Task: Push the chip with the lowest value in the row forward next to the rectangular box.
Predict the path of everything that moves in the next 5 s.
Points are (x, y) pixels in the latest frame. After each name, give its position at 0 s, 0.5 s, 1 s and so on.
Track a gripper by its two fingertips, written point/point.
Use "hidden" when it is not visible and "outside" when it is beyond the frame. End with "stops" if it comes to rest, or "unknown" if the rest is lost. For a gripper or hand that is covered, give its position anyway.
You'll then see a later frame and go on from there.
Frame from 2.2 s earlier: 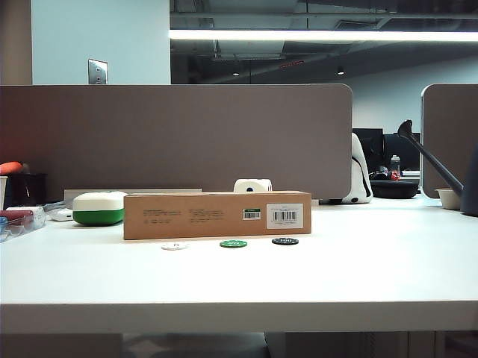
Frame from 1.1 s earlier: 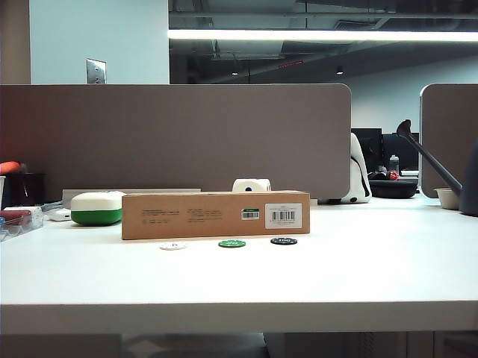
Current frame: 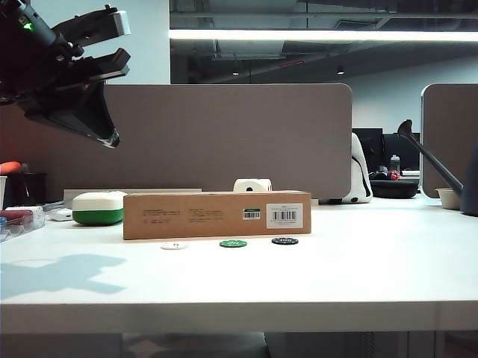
white poker chip: (174, 246) (174, 246) (174, 246) (174, 246) (174, 246) (174, 246) (175, 246) (180, 244) (184, 241) stops
robot's left gripper: (118, 142)/(118, 142) (117, 143)/(117, 143) (117, 143)/(117, 143) (117, 143)/(117, 143) (118, 143)/(118, 143) (117, 142)/(117, 142) (116, 130)/(116, 130) stops
robot's right gripper: outside outside (256, 110)/(256, 110) (178, 235)/(178, 235) (180, 244)/(180, 244) (167, 250)/(167, 250) (174, 248)/(174, 248) (176, 249)/(176, 249) (185, 246)/(185, 246) (190, 244)/(190, 244) (184, 244)/(184, 244)

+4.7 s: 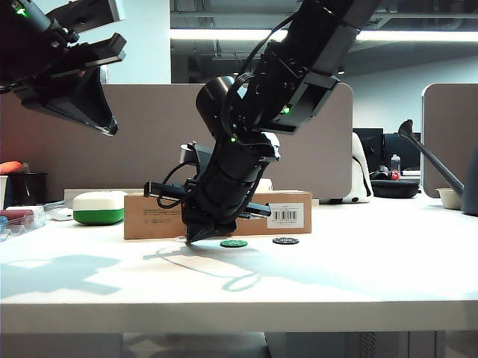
robot's left gripper: (116, 130)/(116, 130) (116, 130)/(116, 130) (116, 130)/(116, 130) (116, 130)/(116, 130) (114, 123)/(114, 123) (83, 13)/(83, 13) outside outside outside outside outside
robot's right gripper: (190, 244)/(190, 244) (181, 245)/(181, 245) (218, 194)/(218, 194) (278, 172)/(278, 172) (313, 123)/(313, 123) outside outside stops

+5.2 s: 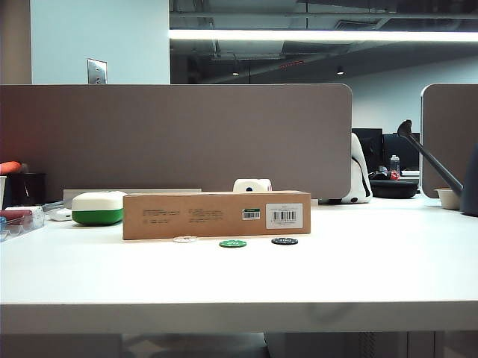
robot's right gripper: outside outside outside outside outside outside outside (477, 61)/(477, 61) outside outside outside

